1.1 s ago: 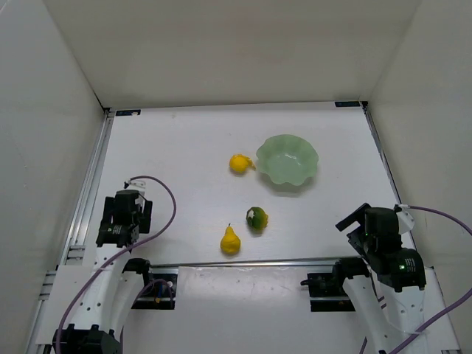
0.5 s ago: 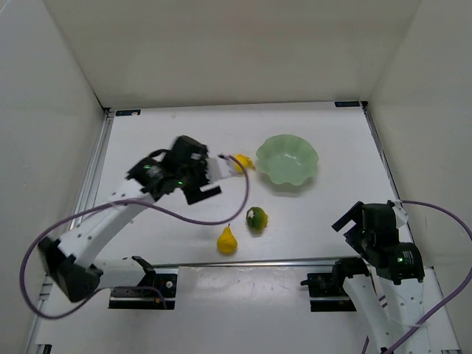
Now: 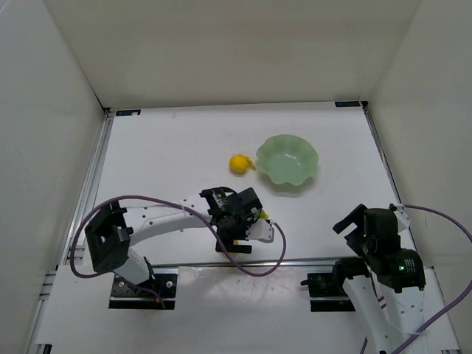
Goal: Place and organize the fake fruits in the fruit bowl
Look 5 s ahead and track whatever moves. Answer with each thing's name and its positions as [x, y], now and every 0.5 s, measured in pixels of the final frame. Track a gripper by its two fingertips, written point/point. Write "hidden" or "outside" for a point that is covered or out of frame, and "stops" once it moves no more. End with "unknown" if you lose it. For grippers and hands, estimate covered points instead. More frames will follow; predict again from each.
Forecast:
yellow pear with dark stem: [229, 241] [227, 241] [238, 213] [267, 156] [291, 163] [300, 165] stops
green and yellow fruit: [257, 218] [257, 218] [257, 218] [257, 218] [257, 218] [257, 218] [255, 214] [274, 167] [282, 155] stops
robot's left gripper: [231, 224]/[228, 249] [234, 233]/[232, 252] [225, 237]/[224, 246] [268, 150]/[271, 158] [275, 136]/[287, 156] [160, 113]/[185, 124] [148, 162]/[171, 171] [168, 162]/[189, 174] [221, 150]/[235, 167] [235, 151]/[247, 167] [234, 156]/[243, 168]
robot's right gripper: [337, 225]/[359, 246] [338, 225]/[359, 246] [337, 225]/[358, 246] [330, 212]/[352, 231] [319, 201]/[343, 212] [261, 211]/[284, 207] [248, 216]/[258, 212] [265, 162]/[278, 163] [276, 143]/[300, 146] [300, 130]/[325, 136] [303, 129]/[328, 136]

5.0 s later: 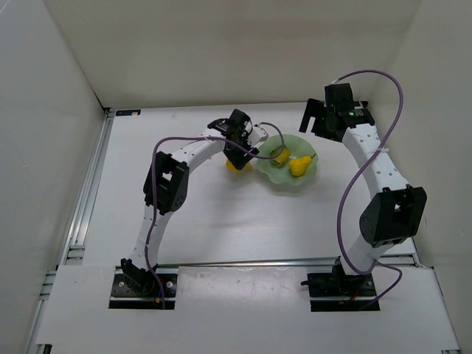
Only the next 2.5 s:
round yellow fruit with narrow neck: [238, 164] [242, 152] [276, 165] [281, 170] stops
robot's left gripper: [232, 156]/[241, 168] [244, 132]/[255, 145] [275, 136]/[288, 155] [200, 116]/[221, 133] [105, 191]/[133, 196] [111, 213]/[138, 215]
robot's right gripper: [304, 130]/[328, 136] [315, 143]/[339, 153] [334, 142]/[359, 156] [333, 162]/[357, 176] [328, 177]/[350, 192] [328, 185]/[350, 201]

